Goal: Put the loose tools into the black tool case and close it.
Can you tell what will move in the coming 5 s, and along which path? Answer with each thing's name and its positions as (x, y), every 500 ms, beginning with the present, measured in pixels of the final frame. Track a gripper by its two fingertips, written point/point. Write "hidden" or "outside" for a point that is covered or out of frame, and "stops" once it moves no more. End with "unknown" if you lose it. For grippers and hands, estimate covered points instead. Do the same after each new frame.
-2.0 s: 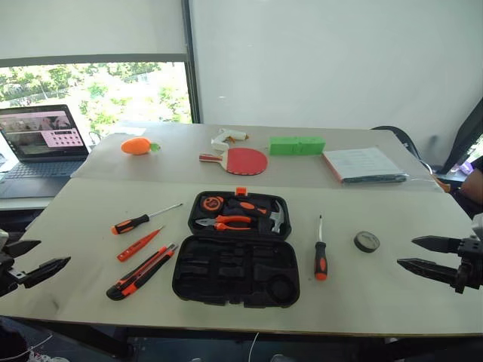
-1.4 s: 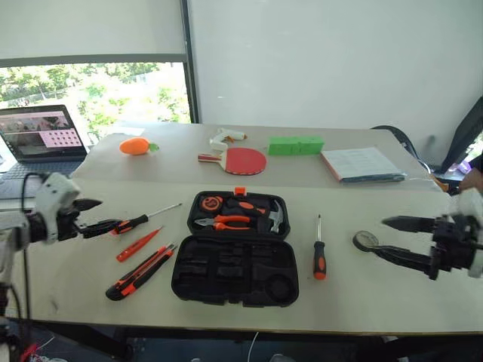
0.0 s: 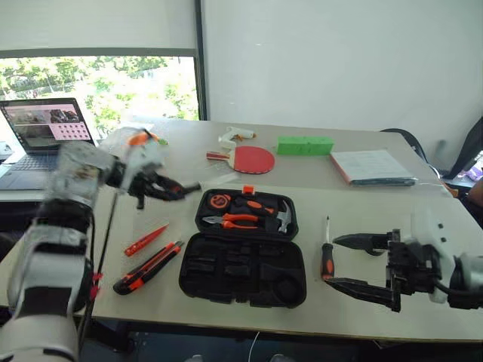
black and orange screwdriver: (193, 188) (208, 214) (223, 239) (226, 244) (226, 244) (230, 243) (229, 243) (231, 243) (230, 243) (229, 244) (226, 244)
left gripper: (182, 188)/(184, 197) (196, 212)/(196, 221) (209, 236)/(209, 246) (218, 232)/(217, 241) (224, 237)/(222, 243) (230, 241)/(229, 247) (234, 241)/(232, 247) (235, 241)/(232, 247) (219, 203)/(217, 220) (217, 180)/(213, 206) (229, 192)/(221, 224)
right gripper: (332, 241)/(323, 280) (329, 241)/(318, 278) (326, 241)/(313, 276) (325, 243)/(311, 278) (323, 242)/(309, 277) (324, 244)/(309, 279) (324, 248)/(309, 282) (321, 250)/(307, 283) (360, 254)/(338, 278) (388, 265)/(358, 275) (347, 251)/(320, 250)

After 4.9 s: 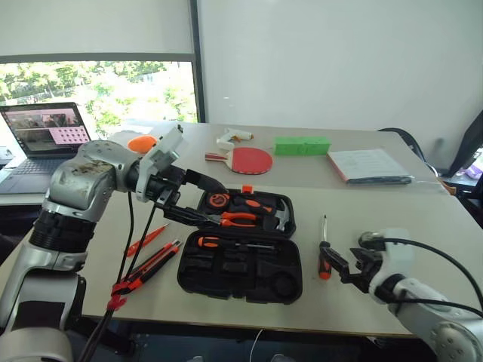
black and orange screwdriver: (325, 255) (326, 255) (332, 198) (266, 247) (265, 251) (263, 253) (261, 255) stops
left gripper: (229, 192)/(221, 224) (229, 192)/(221, 224) (224, 189)/(218, 222) (190, 218)/(178, 255) (189, 213)/(179, 250) (191, 212)/(180, 249) (192, 211)/(181, 248) (191, 214)/(181, 250) (186, 220)/(178, 255) (86, 257)/(95, 288) (82, 243)/(100, 267)
right gripper: (350, 250)/(321, 248) (332, 257)/(315, 256) (337, 199)/(326, 205) (275, 241)/(274, 256) (273, 246)/(272, 260) (269, 247)/(268, 259) (264, 249)/(264, 258) (258, 247)/(258, 255) (252, 240)/(252, 246) (277, 224)/(278, 253) (287, 221)/(288, 264)

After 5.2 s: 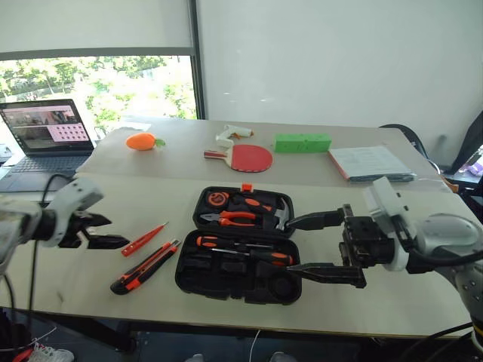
orange voltage tester pen: (143, 241) (152, 226) (163, 207) (174, 188) (222, 235) (215, 258) stops
orange and black utility knife: (144, 268) (146, 267) (149, 265) (152, 263) (145, 267) stops
left gripper: (112, 222)/(131, 242) (137, 209)/(151, 225) (154, 196)/(162, 209) (170, 183)/(173, 193) (217, 231)/(216, 240) (211, 254)/(210, 263) (209, 252)/(208, 261) (211, 253)/(211, 262) (207, 256)/(205, 265) (205, 250)/(203, 256) (211, 247)/(209, 253)
right gripper: (285, 224)/(286, 268) (286, 229)/(282, 272) (289, 234)/(283, 277) (292, 239)/(283, 281) (296, 242)/(285, 280) (295, 243)/(281, 279) (295, 243)/(281, 278) stops

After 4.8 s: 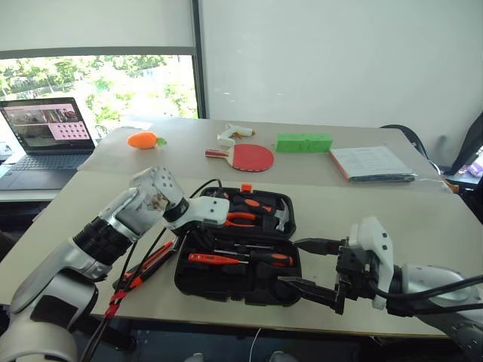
orange and black utility knife: (146, 266) (148, 265) (148, 265) (148, 267) (147, 267) (143, 269) (145, 268) (148, 265) (147, 265) (157, 210) (212, 246)
left gripper: (213, 244)/(211, 250) (209, 252)/(206, 257) (211, 254)/(208, 259) (210, 254)/(207, 259) (207, 253)/(204, 258) (173, 218)/(175, 231) (146, 229)/(154, 248) (136, 253)/(150, 276) (145, 256)/(155, 272) (153, 203)/(160, 218) (202, 240)/(201, 253)
right gripper: (293, 243)/(278, 278) (293, 243)/(278, 278) (292, 242)/(276, 276) (291, 238)/(276, 271) (288, 237)/(274, 271) (285, 227)/(272, 263) (281, 231)/(273, 270) (277, 238)/(274, 281) (278, 241)/(271, 283) (281, 243)/(275, 284) (282, 247)/(275, 289)

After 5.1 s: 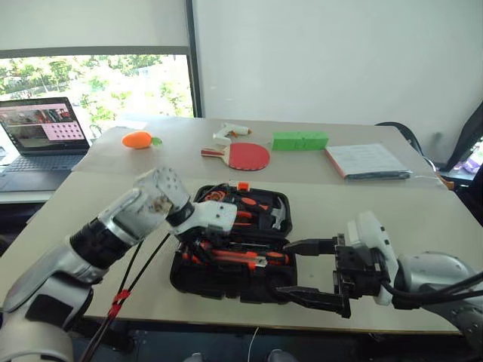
black and orange screwdriver: (222, 242) (228, 243) (228, 243) (228, 243) (228, 243) (228, 243) (230, 243) (232, 243) (224, 243) stops
orange voltage tester pen: (209, 257) (215, 257) (215, 257) (215, 257) (215, 257) (216, 257) (218, 257) (220, 256) (211, 258) stops
orange and black utility knife: (225, 257) (220, 275) (221, 278) (222, 279) (222, 279) (222, 279) (224, 278) (226, 278) (219, 279) stops
black tape roll: hidden hidden hidden hidden hidden hidden hidden (382, 245) (371, 239) (359, 245) (324, 257)
black tool case: (236, 246) (242, 247) (242, 247) (242, 247) (242, 247) (243, 247) (245, 247) (247, 247) (238, 247) stops
left gripper: (214, 252)/(211, 265) (213, 268)/(209, 280) (216, 267)/(211, 288) (216, 262)/(213, 281) (220, 264)/(216, 271) (220, 267)/(216, 274) (226, 260)/(222, 271) (240, 198)/(236, 232) (249, 177)/(246, 208) (249, 174)/(245, 207) (240, 185)/(235, 218)
right gripper: (282, 248)/(275, 290) (289, 253)/(281, 294) (289, 253)/(281, 294) (289, 253)/(281, 294) (289, 253)/(280, 293) (289, 253)/(280, 293) (308, 258)/(296, 294) (405, 279)/(379, 297) (427, 259)/(400, 276) (365, 234)/(346, 251) (326, 251)/(312, 266)

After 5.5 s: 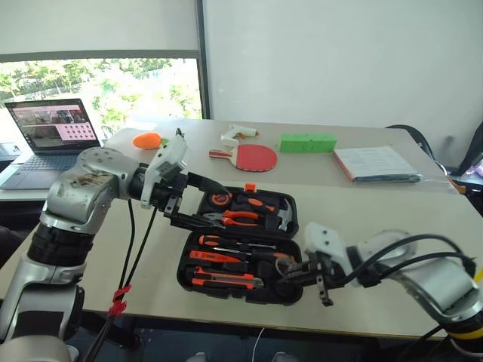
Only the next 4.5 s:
black and orange screwdriver: (227, 243) (227, 243) (227, 243) (227, 243) (227, 246) (225, 257) stops
black and orange screwdriver: (260, 256) (260, 256) (260, 256) (260, 256) (261, 259) (261, 269) stops
orange voltage tester pen: (215, 257) (215, 257) (215, 257) (215, 257) (215, 260) (214, 274) stops
orange and black utility knife: (223, 279) (222, 279) (221, 280) (221, 280) (221, 283) (223, 298) stops
black tape roll: (288, 269) (285, 280) (282, 286) (282, 286) (283, 289) (288, 300) (289, 301) stops
black tool case: (242, 247) (242, 247) (242, 247) (242, 247) (242, 249) (241, 259) stops
left gripper: (231, 195)/(226, 228) (231, 197)/(226, 232) (232, 201)/(226, 237) (179, 233)/(179, 238) (185, 247)/(184, 253) (182, 256)/(180, 261) (177, 236)/(176, 240) (195, 225)/(195, 230) stops
right gripper: (286, 268)/(278, 282) (283, 272)/(277, 298) (279, 270)/(278, 311) (313, 257)/(312, 261) (302, 257)/(302, 263) (307, 263)/(305, 271) (318, 237)/(307, 251) (293, 228)/(293, 234) (288, 230)/(288, 235) (292, 229)/(292, 235)

